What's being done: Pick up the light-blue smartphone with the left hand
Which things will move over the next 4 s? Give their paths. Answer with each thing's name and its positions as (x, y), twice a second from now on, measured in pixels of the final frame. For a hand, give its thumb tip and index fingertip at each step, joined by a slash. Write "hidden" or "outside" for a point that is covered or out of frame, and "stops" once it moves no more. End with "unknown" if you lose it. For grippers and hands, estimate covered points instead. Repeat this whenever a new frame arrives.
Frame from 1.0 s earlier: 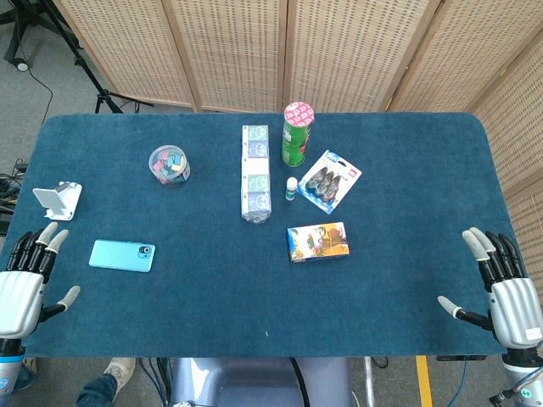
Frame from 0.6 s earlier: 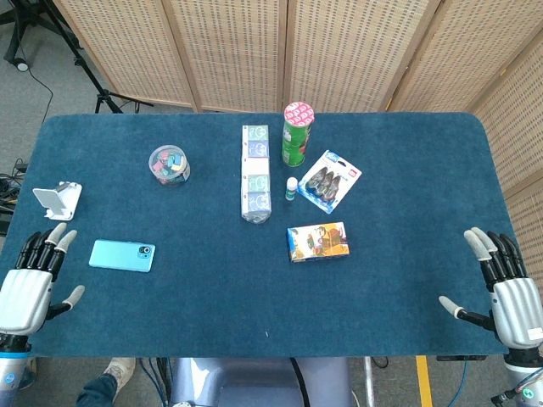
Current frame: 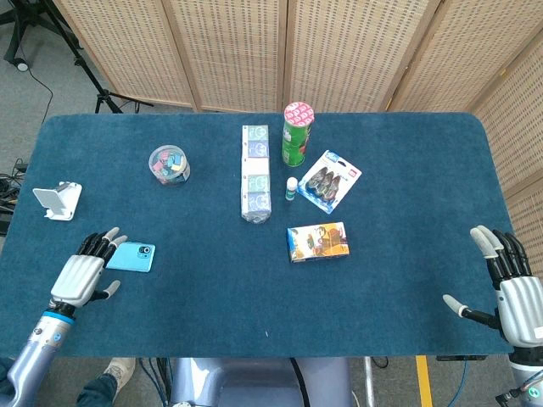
light-blue smartphone: (122, 255) (122, 255) (122, 255) (122, 254) (122, 254) (121, 249) (121, 242) (127, 232) (129, 233)
left robot hand: (118, 282)/(126, 237) (120, 278)/(129, 239) (123, 272)/(132, 234) (125, 271)/(132, 234) (125, 270)/(132, 236) (122, 264)/(132, 238) (123, 247)/(134, 232) (124, 230)/(132, 204) (114, 226)/(113, 183)

